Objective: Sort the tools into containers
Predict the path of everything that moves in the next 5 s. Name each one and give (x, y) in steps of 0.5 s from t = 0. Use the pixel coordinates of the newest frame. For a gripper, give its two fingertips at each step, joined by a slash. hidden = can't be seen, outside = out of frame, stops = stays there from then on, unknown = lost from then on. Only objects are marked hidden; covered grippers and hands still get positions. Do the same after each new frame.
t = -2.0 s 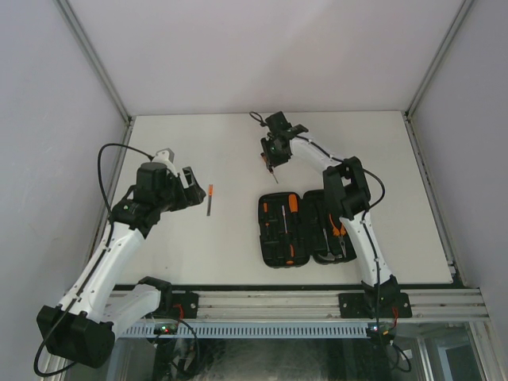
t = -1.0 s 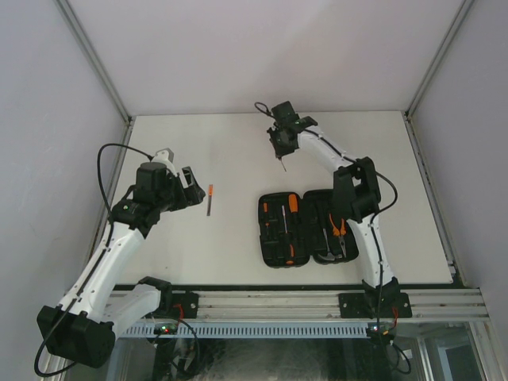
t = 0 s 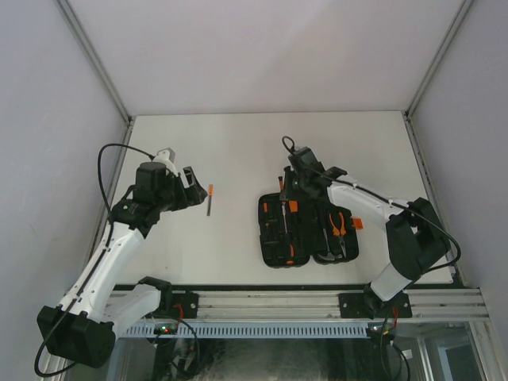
small orange and black screwdriver: (283, 195) (276, 203) (276, 213) stops
robot's right gripper: (282, 197)/(284, 197) (275, 204)/(277, 205) (275, 214)/(277, 214) (277, 220)/(279, 220) (276, 217)/(278, 217) (275, 215)/(278, 215) (279, 209)/(286, 209) (277, 194)/(292, 192) (274, 189)/(290, 185) (276, 203)/(283, 202) (278, 212)/(281, 211)

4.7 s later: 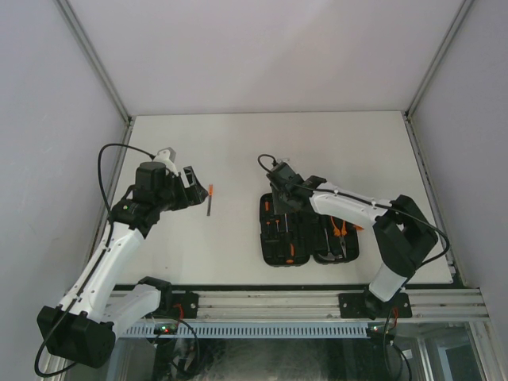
robot's left gripper: (185, 198)/(206, 193) (185, 197)/(206, 192) (187, 197)/(207, 191) (197, 204)/(216, 199) (201, 205)/(221, 200) (204, 206)/(223, 202) (198, 213)/(217, 208) (194, 218)/(215, 213) (192, 219)/(214, 214) (191, 214)/(213, 208) (191, 210)/(214, 204)
robot's right gripper: (278, 209)/(283, 208) (277, 213)/(280, 212) (279, 213)/(279, 213) (278, 216)/(278, 216) (279, 218)/(279, 218) (277, 219)/(277, 219) (274, 221)/(275, 221) (278, 210)/(286, 209) (312, 235)/(319, 235) (309, 248)/(318, 247) (309, 243)/(316, 242)

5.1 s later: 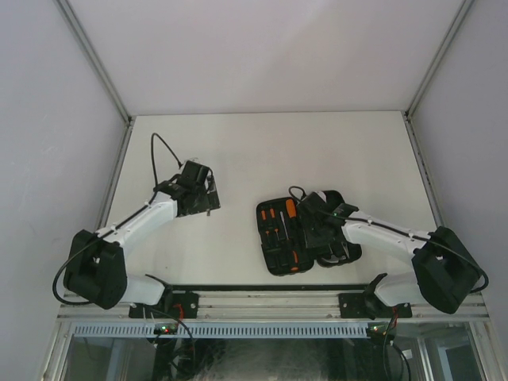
slim orange and grey utility knife: (210, 200) (210, 200) (210, 200) (210, 200) (210, 200) (210, 200) (216, 203) (237, 208) (249, 217) (239, 231) (233, 237)
robot's left gripper: (192, 211)/(214, 205) (195, 204)/(217, 199) (196, 194)/(217, 191) (201, 195)/(215, 193) (205, 192)/(215, 191) (210, 190)/(213, 190) (214, 192)/(215, 192) (239, 193)/(239, 193) (261, 205)/(261, 205) (241, 219)/(241, 219) (234, 225)/(239, 227)
robot's right gripper: (310, 243)/(315, 242) (309, 235)/(317, 235) (310, 225)/(319, 224) (311, 232)/(320, 231) (309, 233)/(318, 232) (309, 234)/(319, 233) (310, 233)/(319, 232) (318, 224)/(327, 225) (327, 224)/(335, 225) (320, 225)/(329, 227) (318, 226)/(327, 227)

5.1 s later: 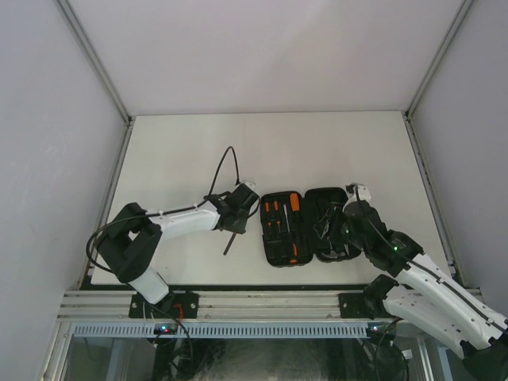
robot's left gripper: (233, 225)/(239, 227) (228, 203)/(234, 204) (211, 188)/(220, 189) (185, 193)/(206, 191) (166, 200)/(186, 192) (157, 206)/(175, 196) stops
robot's right gripper: (317, 226)/(327, 227) (306, 207)/(319, 205) (278, 202)/(297, 186) (251, 211)/(256, 183) (246, 230)/(242, 205) (237, 237)/(231, 217) (239, 240)/(233, 223) (238, 234)/(236, 226) (242, 236)/(242, 233) (243, 238)/(247, 234) (242, 238)/(247, 233)

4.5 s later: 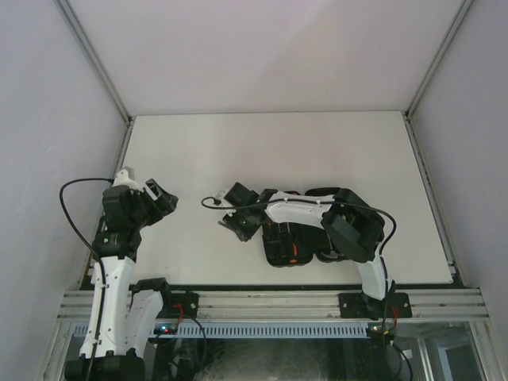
slim orange and grey utility knife: (234, 230) (237, 230) (239, 230) (245, 228) (280, 220) (315, 217) (317, 223) stops
robot's left gripper: (158, 208)/(175, 198) (158, 208)/(176, 198) (161, 209)/(178, 199) (161, 209)/(179, 198) (166, 209)/(185, 199) (207, 210)/(226, 206) (238, 218)/(255, 216) (243, 218)/(260, 216) (246, 219)/(263, 216) (253, 225)/(267, 224) (259, 228)/(266, 227)
robot's right gripper: (242, 239)/(246, 233) (243, 237)/(246, 233) (245, 234)/(246, 233) (252, 236)/(252, 235) (281, 230)/(282, 229) (316, 229)/(317, 229) (318, 233)/(319, 233) (319, 234)/(320, 234) (321, 231)/(325, 231) (318, 231)/(324, 231) (323, 228)/(328, 228)

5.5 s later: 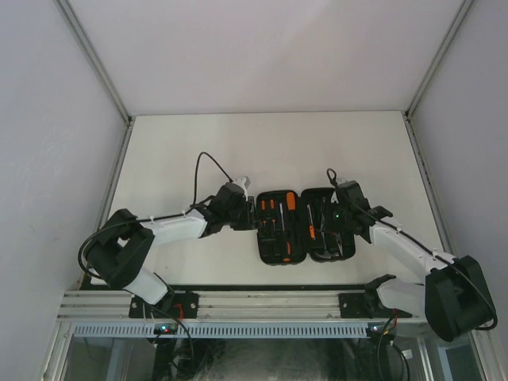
small orange and black screwdriver: (273, 216) (273, 216) (273, 216) (273, 216) (271, 216) (265, 216) (261, 214) stops
slim orange and grey utility knife: (311, 222) (311, 222) (311, 222) (310, 222) (308, 222) (303, 222) (298, 222) stops
open black tool case: (306, 226) (306, 226) (306, 226) (306, 226) (303, 226) (298, 225) (293, 225) stops
robot's left gripper: (253, 224)/(260, 224) (253, 224)/(260, 224) (253, 224)/(260, 224) (254, 224)/(260, 224) (253, 225)/(260, 224) (250, 226)/(257, 226) (241, 220)/(248, 220) (239, 217)/(246, 217) (242, 219)/(249, 218) stops
robot's right gripper: (317, 226)/(323, 227) (313, 225)/(316, 225) (313, 220)/(314, 220) (311, 221)/(311, 221) (309, 221)/(309, 221) (306, 224)/(310, 223) (323, 208)/(342, 210) (308, 223)/(313, 223) (298, 219)/(299, 219) (297, 216)/(297, 216) (297, 207)/(297, 207)

